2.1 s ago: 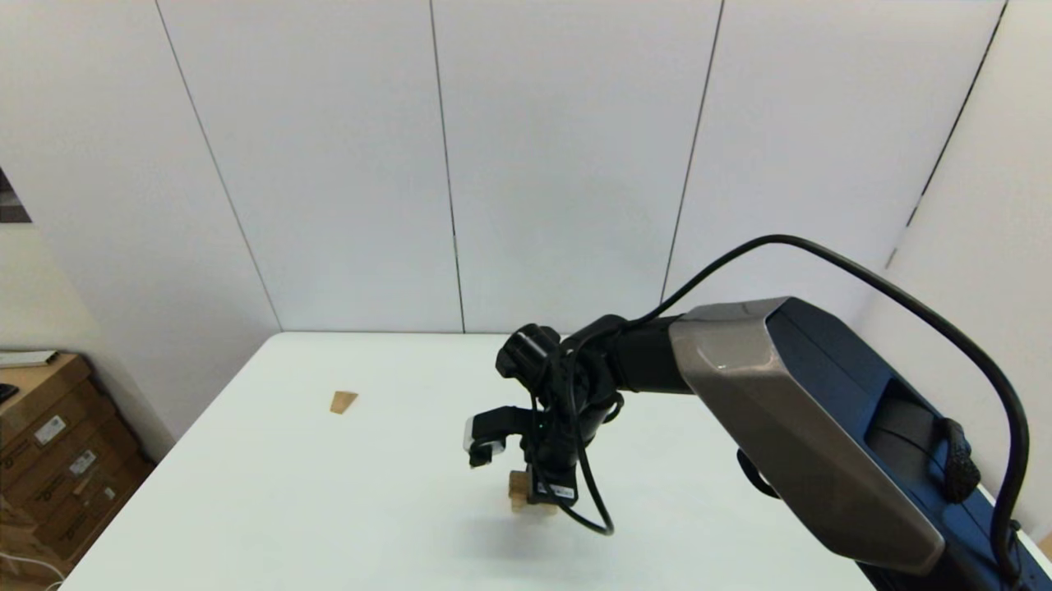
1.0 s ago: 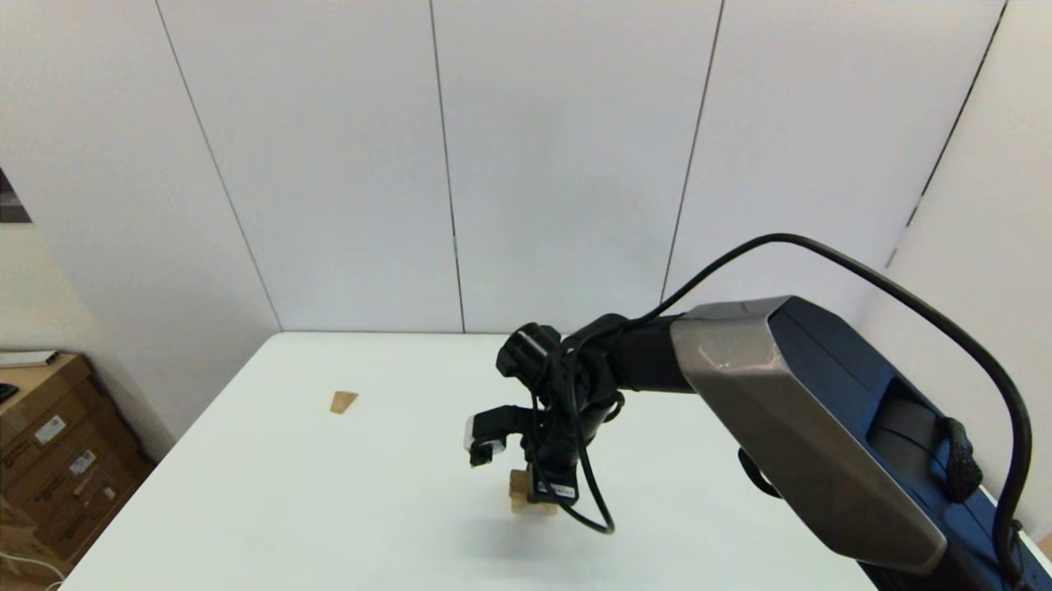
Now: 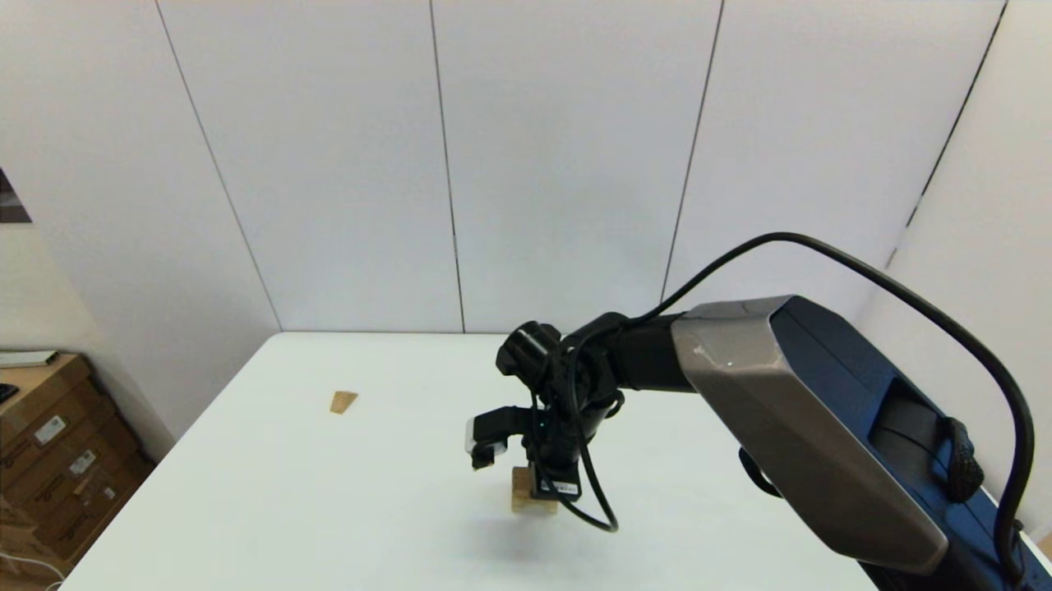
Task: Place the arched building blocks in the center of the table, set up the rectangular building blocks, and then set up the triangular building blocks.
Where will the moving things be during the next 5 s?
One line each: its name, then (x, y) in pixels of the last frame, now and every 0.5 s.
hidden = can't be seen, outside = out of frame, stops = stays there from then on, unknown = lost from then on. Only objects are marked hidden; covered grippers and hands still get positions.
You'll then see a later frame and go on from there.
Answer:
robot's right gripper: (539, 479) (539, 481) (537, 480) (537, 481) (538, 481) (538, 482) (538, 481) (555, 430) (707, 356) (1033, 442) outside

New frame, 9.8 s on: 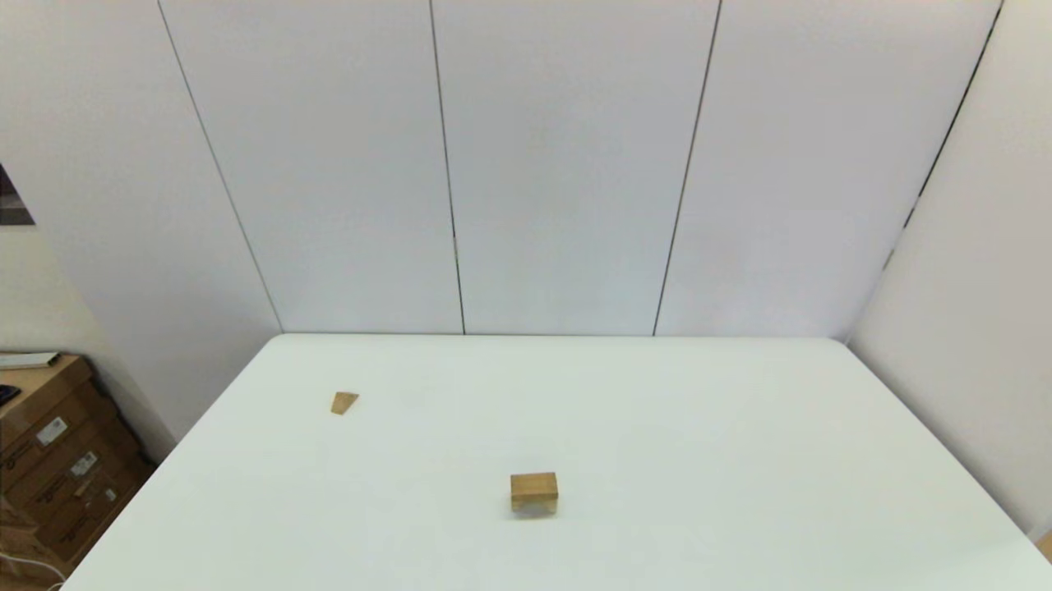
robot's left gripper: outside outside outside outside outside outside outside (131, 326) (256, 323) (295, 383) (315, 391)

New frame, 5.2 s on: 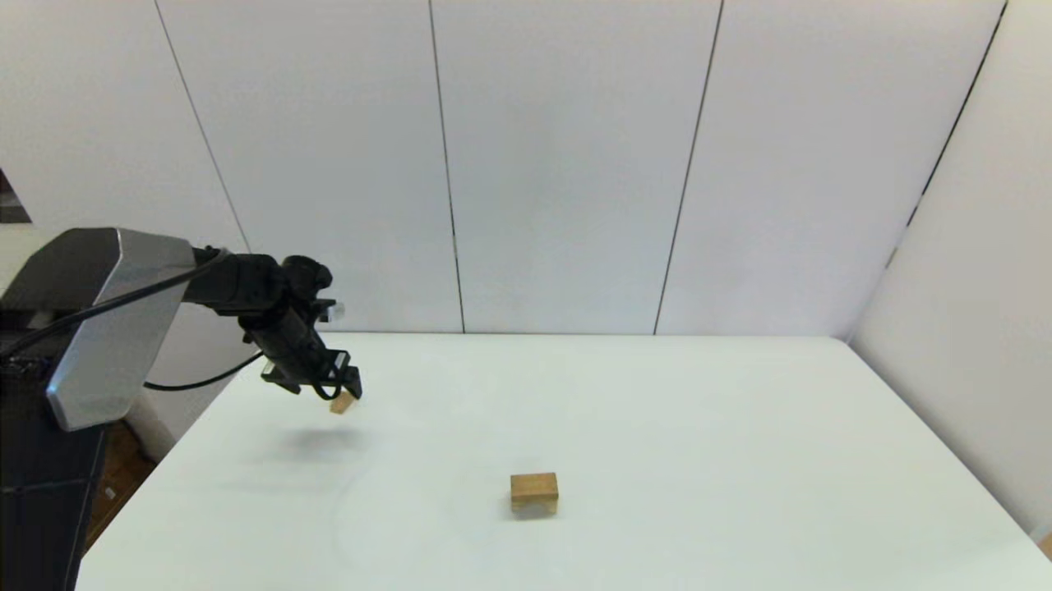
triangular wooden block: (344, 402) (344, 402) (344, 402) (344, 402) (343, 402) (338, 398) (345, 383) (356, 366) (431, 401) (511, 441) (520, 462)
robot's left gripper: (324, 391) (337, 398) (342, 397) (340, 397) (339, 398) (335, 396) (324, 350) (342, 356) (441, 392) (501, 432) (506, 455)

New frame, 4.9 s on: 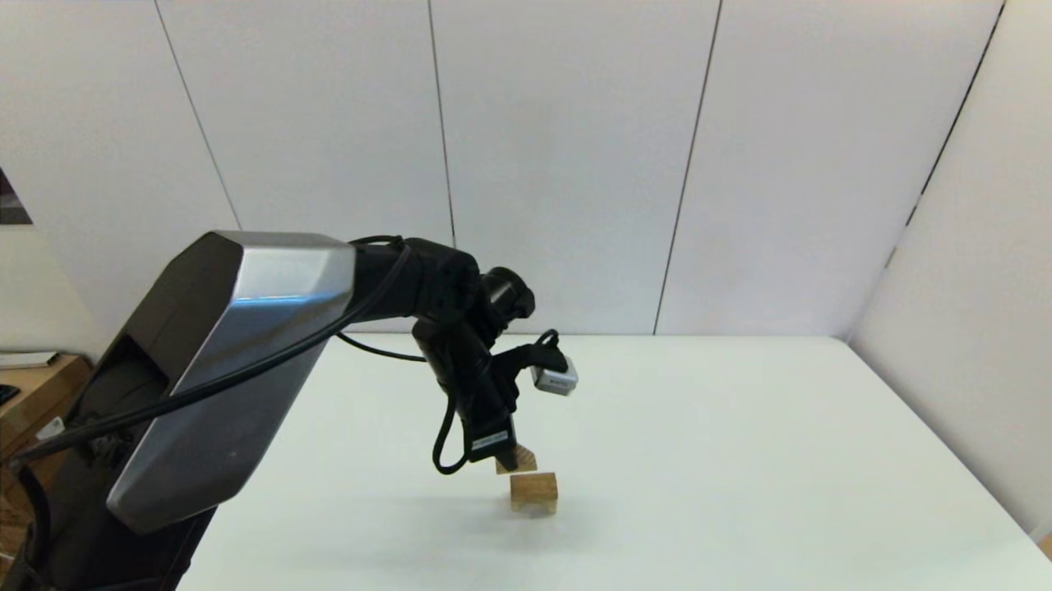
triangular wooden block: (516, 460) (531, 470) stops
robot's left gripper: (504, 451) (521, 464) stops

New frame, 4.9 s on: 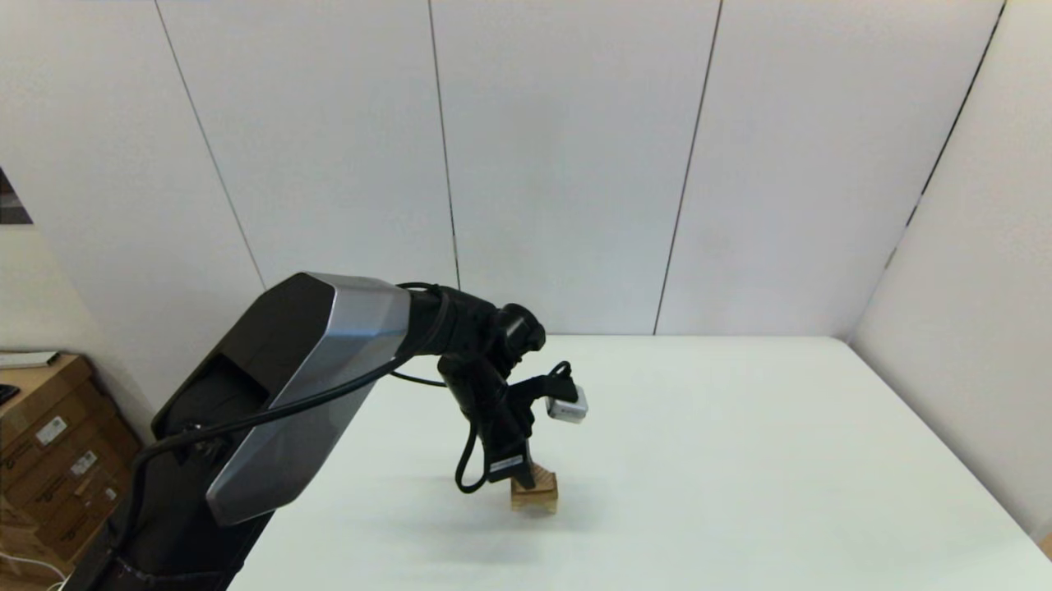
robot's left gripper: (523, 470) (520, 469) (523, 453) (486, 339) (121, 179) outside outside outside outside outside outside

